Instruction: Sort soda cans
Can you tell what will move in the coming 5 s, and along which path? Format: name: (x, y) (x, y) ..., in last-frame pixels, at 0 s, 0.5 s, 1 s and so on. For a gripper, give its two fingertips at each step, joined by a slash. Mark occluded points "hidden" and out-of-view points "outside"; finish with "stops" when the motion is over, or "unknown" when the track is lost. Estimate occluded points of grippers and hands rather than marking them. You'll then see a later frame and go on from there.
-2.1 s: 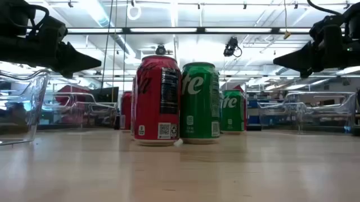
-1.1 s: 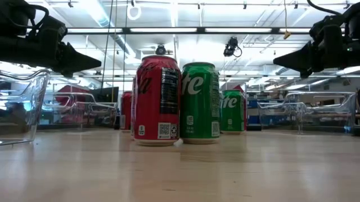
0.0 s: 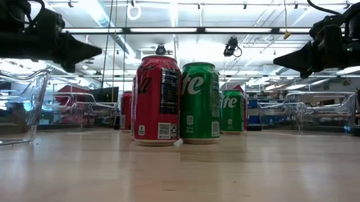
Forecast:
robot's left gripper: (101, 50)/(101, 50) (119, 36)/(119, 35) (143, 37)/(143, 36) (149, 62)/(149, 62) (157, 70)/(158, 69) (153, 83)/(157, 83) (149, 88)/(154, 85) (149, 98)/(154, 96) (149, 97)/(154, 94) (146, 93)/(151, 90) (146, 98)/(151, 95)

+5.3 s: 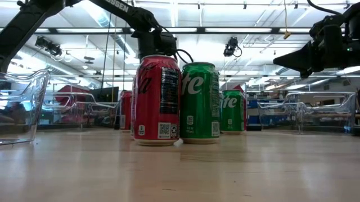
green Sprite can: hidden hidden hidden hidden (155, 57) (133, 51) (117, 70) (100, 90) (95, 102) (104, 102) (104, 103)
robot's left gripper: (149, 98)/(154, 95) (148, 106)/(153, 105) (149, 102)/(153, 101) (158, 77)/(163, 74) (151, 54)/(157, 49) (125, 44)/(135, 41) (94, 74)/(104, 74) (86, 93)/(96, 94) (88, 94)/(100, 95) (103, 95)/(115, 93) (96, 95)/(108, 95)

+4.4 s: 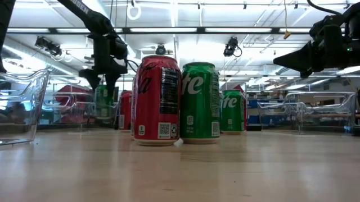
green Sprite can: (103, 102) (106, 102) (98, 111) (96, 111) stops
robot's left gripper: (99, 95)/(111, 94) (100, 95)/(111, 95) (91, 102)/(104, 103) (88, 104)/(102, 106) (85, 100)/(99, 103) (89, 91)/(102, 94) (104, 84)/(115, 85) (132, 76)/(138, 74) (151, 78)/(152, 72) (166, 87)/(163, 79) (169, 98)/(167, 95)
robot's right gripper: (274, 62)/(274, 62) (274, 63)/(274, 63) (274, 62)/(274, 62) (274, 62)/(274, 63) (274, 63)/(274, 63) (274, 62)/(274, 62) (274, 63)/(274, 63) (274, 62)/(274, 62) (274, 62)/(274, 62) (274, 62)/(274, 62) (274, 46)/(274, 46)

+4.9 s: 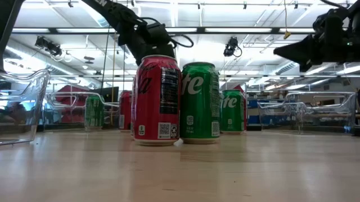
red Coca-Cola can: (237, 112) (237, 112) (237, 112) (237, 112) (237, 112) (237, 112) (246, 100) (257, 85) (269, 70) (264, 83) (259, 96)
clear plastic bin: (308, 113) (308, 113) (308, 113) (308, 113) (308, 113) (308, 113) (308, 113) (308, 113) (308, 113) (295, 113) (283, 113)
robot's left gripper: (169, 95)/(167, 91) (168, 104)/(167, 102) (177, 99)/(175, 98) (190, 84)/(190, 84) (200, 66)/(200, 66) (193, 61)/(193, 61) (190, 64)/(190, 64) stops
robot's right gripper: (274, 51)/(274, 51) (273, 36)/(273, 36) (250, 31)/(251, 35) (220, 46)/(225, 52) (225, 62)/(231, 66) (230, 86)/(235, 89) (230, 102)/(236, 105) (233, 92)/(241, 93) (262, 63)/(275, 64) (261, 87)/(276, 86) (247, 87)/(261, 88)

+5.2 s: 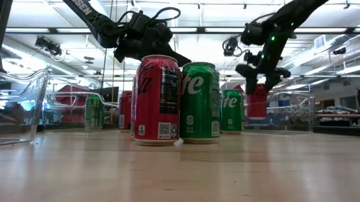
red Coca-Cola can: (257, 102) (256, 107) (255, 112) stops
red Coca-Cola can: (148, 105) (148, 105) (148, 105) (148, 105) (148, 105) (148, 105) (148, 105) (148, 105) (147, 102) (142, 88) (136, 73)
robot's left gripper: (190, 62)/(190, 62) (190, 63)/(190, 63) (190, 64)/(190, 64) (193, 62)/(193, 62) (181, 57)/(181, 57) (145, 51)/(145, 50) (147, 32)/(139, 19) (155, 55)/(147, 38) (151, 81)/(140, 67) (154, 89)/(142, 82) (156, 75)/(146, 69)
robot's right gripper: (248, 95)/(262, 95) (244, 107)/(258, 106) (243, 95)/(259, 95) (239, 65)/(250, 68) (221, 36)/(221, 37) (206, 37)/(206, 39) (205, 41)/(204, 43) stops

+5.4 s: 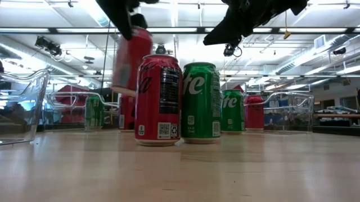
red Coca-Cola can: (132, 62) (60, 34) (33, 56) (78, 74) (84, 85) (76, 96) (72, 104) (75, 103) (72, 104) stops
clear plastic bin: (16, 107) (16, 107) (20, 107) (51, 108) (59, 108) stops
robot's left gripper: (137, 49)/(128, 37) (78, 22)/outside (45, 43)/(24, 25) (104, 58)/(95, 47) (85, 83)/(81, 83) (81, 83)/(79, 85) (74, 80)/(70, 83) (83, 76)/(81, 82) (80, 78)/(72, 82) (79, 67)/(67, 69) (77, 62)/(70, 63)
robot's right gripper: (205, 41)/(204, 42) (204, 40)/(204, 42) (204, 40)/(204, 42) (204, 39)/(203, 41) (204, 39)/(203, 41) (204, 39)/(204, 41) (204, 39)/(204, 41) (202, 35)/(201, 38) (201, 30)/(201, 36) (200, 15)/(200, 29) (213, 23)/(208, 41)

